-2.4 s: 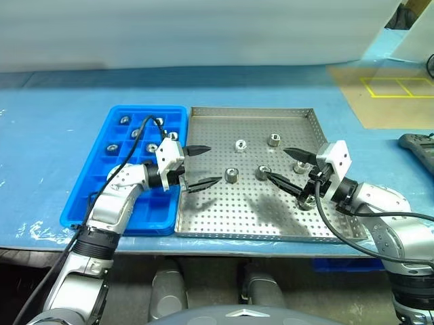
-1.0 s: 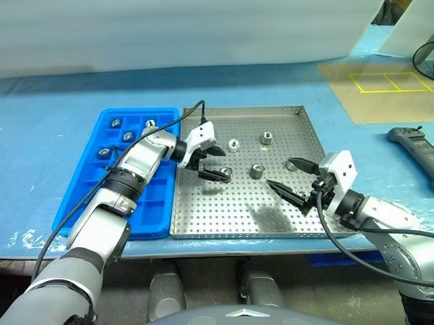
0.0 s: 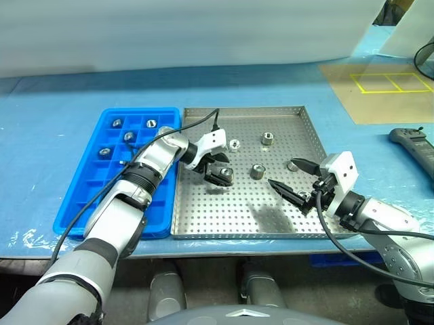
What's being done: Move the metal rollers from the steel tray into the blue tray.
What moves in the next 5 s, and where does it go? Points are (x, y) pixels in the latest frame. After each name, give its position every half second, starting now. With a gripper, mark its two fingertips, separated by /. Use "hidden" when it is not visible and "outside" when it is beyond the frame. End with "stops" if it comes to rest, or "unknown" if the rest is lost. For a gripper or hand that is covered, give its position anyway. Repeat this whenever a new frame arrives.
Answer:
metal roller: (227, 175) (227, 175) (227, 175) (228, 163) (207, 144) (168, 147) (135, 156) (117, 167) (117, 170) (121, 171) hidden
metal roller: (234, 146) (234, 146) (234, 146) (233, 145) (235, 146) (245, 146) hidden (264, 149) (263, 149) (262, 148) (259, 148)
metal roller: (257, 171) (257, 171) (257, 171) (257, 171) (258, 172) hidden hidden (284, 181) (284, 181) (283, 181) hidden
left gripper: (230, 162)/(233, 184) (229, 169)/(232, 189) (230, 171)/(231, 181) (231, 158)/(232, 169) (211, 139)/(215, 150) (172, 142)/(178, 150) (138, 150)/(146, 158) (117, 161)/(129, 169) (116, 165)/(130, 171) (119, 167)/(135, 171) (131, 149)/(156, 161)
right gripper: (290, 160)/(268, 179) (291, 159)/(269, 179) (291, 160)/(269, 179) (283, 156)/(261, 179) (252, 148)/(237, 173) (224, 147)/(214, 174) (209, 149)/(203, 177) (205, 151)/(200, 180) (206, 152)/(201, 181) (207, 153)/(203, 181) (219, 147)/(212, 174)

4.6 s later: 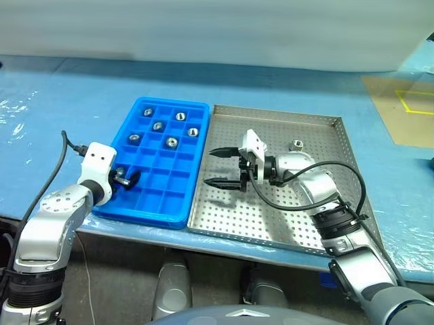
metal roller: (119, 173) hidden hidden hidden hidden (96, 186) (95, 186) (92, 188) stops
metal roller: (261, 148) (258, 148) (252, 147) (245, 146) (241, 146) (239, 146) (239, 146) stops
metal roller: hidden hidden (272, 175) (267, 173) (263, 173) (262, 173) (262, 173) stops
left gripper: (111, 162)/(140, 172) (135, 145)/(161, 158) (166, 139)/(187, 155) (193, 133)/(209, 149) (211, 132)/(223, 148) (225, 127)/(234, 148) (236, 127)/(241, 152) (236, 127)/(240, 152) (235, 130)/(239, 154) (237, 135)/(240, 160) (236, 133)/(239, 158)
right gripper: (209, 153)/(203, 181) (222, 145)/(215, 173) (243, 142)/(232, 167) (262, 145)/(246, 169) (269, 150)/(251, 173) (270, 152)/(250, 174) (267, 153)/(245, 174) (264, 161)/(242, 181) (261, 170)/(240, 189) (264, 171)/(242, 190) (263, 165)/(241, 183)

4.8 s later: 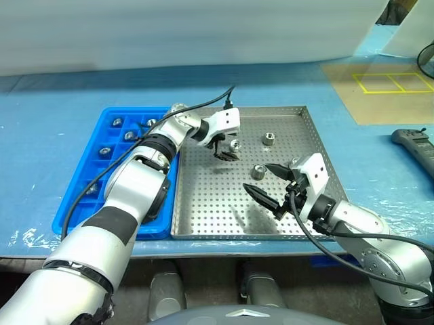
left gripper: (237, 134)/(239, 159) (236, 132)/(239, 156) (235, 130)/(239, 154) (235, 131)/(239, 156) (237, 132)/(241, 156) (238, 127)/(242, 152) (239, 123)/(244, 148) (240, 121)/(246, 146) (240, 127)/(245, 151) (239, 130)/(244, 154) (237, 130)/(243, 154)
right gripper: (264, 165)/(243, 183) (260, 164)/(239, 183) (257, 164)/(236, 183) (263, 153)/(240, 171) (260, 162)/(239, 181) (258, 160)/(237, 179) (255, 157)/(235, 177) (253, 156)/(234, 176) (259, 153)/(239, 172) (265, 147)/(244, 166) (266, 144)/(244, 161)

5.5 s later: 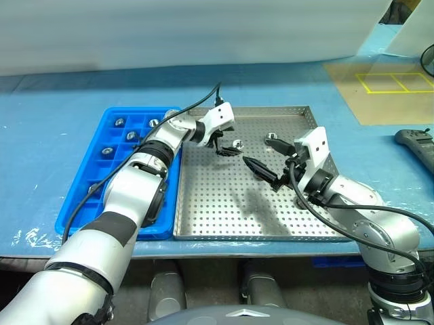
metal roller: (94, 190) (94, 190) (94, 190) (92, 191) (90, 192) (90, 192) hidden hidden hidden (104, 182) (108, 178)
metal roller: (237, 146) (237, 146) (237, 146) (236, 145) (234, 145) (233, 144) (231, 134) (223, 124) (200, 121) (182, 129) (163, 143)
left gripper: (235, 130)/(242, 152) (237, 132)/(242, 154) (239, 132)/(244, 154) (237, 136)/(240, 153) (233, 140)/(236, 150) (230, 139)/(233, 148) (228, 129)/(231, 140) (220, 118)/(223, 130) (196, 115)/(200, 127) (176, 123)/(181, 136) (156, 139)/(163, 151)
right gripper: (264, 140)/(242, 156) (264, 145)/(241, 160) (264, 149)/(240, 164) (264, 150)/(240, 165) (265, 150)/(240, 164) (263, 150)/(239, 165) (255, 155)/(233, 172) (243, 154)/(225, 174) (231, 148)/(215, 169) (220, 146)/(206, 169) (209, 147)/(198, 171)

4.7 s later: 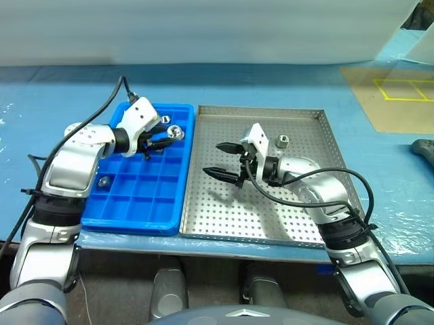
metal roller: (104, 182) (111, 176) hidden hidden hidden hidden hidden (112, 174) hidden hidden (100, 184)
metal roller: (175, 133) (155, 150) (139, 155) (138, 156) (141, 156) (146, 157) (149, 158) hidden (138, 160) hidden hidden
left gripper: (168, 127)/(174, 141) (147, 146)/(155, 158) (132, 152)/(142, 162) (131, 153)/(141, 162) (134, 154)/(144, 163) (138, 151)/(151, 162) (138, 150)/(153, 171) (168, 139)/(184, 153) (189, 123)/(205, 139) (222, 122)/(235, 139) (243, 133)/(250, 155)
right gripper: (216, 146)/(202, 169) (204, 148)/(195, 173) (200, 150)/(193, 175) (201, 150)/(193, 175) (202, 152)/(193, 177) (203, 152)/(195, 176) (203, 150)/(194, 175) (214, 139)/(201, 163) (238, 140)/(223, 162) (263, 150)/(245, 169) (279, 154)/(259, 173)

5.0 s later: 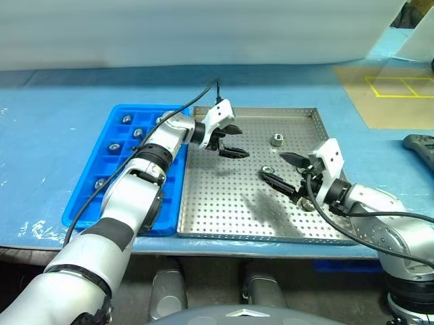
metal roller: (100, 184) (96, 188) (91, 192) (85, 196) (83, 198) (83, 198) (83, 198) (83, 198) (83, 198) (85, 196) (91, 192)
metal roller: hidden (127, 167) (122, 171) (116, 174) (114, 175) (114, 175) (114, 175) (114, 175) (114, 175) (114, 175) hidden
metal roller: (267, 173) (262, 173) (258, 171) (254, 170) (252, 170) (252, 170) (252, 170) (252, 169) (252, 168) (244, 153) (240, 142)
left gripper: (243, 133)/(250, 155) (260, 143)/(260, 167) (262, 152)/(261, 178) (262, 158)/(262, 183) (257, 154)/(258, 179) (256, 156)/(258, 180) (255, 158)/(257, 181) (255, 164)/(256, 176) (256, 164)/(256, 174) (246, 147)/(248, 158) (242, 136)/(244, 147)
right gripper: (279, 154)/(259, 173) (285, 175)/(264, 193) (293, 179)/(269, 196) (298, 181)/(271, 197) (298, 178)/(271, 193) (297, 177)/(270, 192) (296, 177)/(269, 192) (296, 175)/(268, 190) (293, 175)/(267, 190) (277, 162)/(254, 181) (262, 157)/(242, 177)

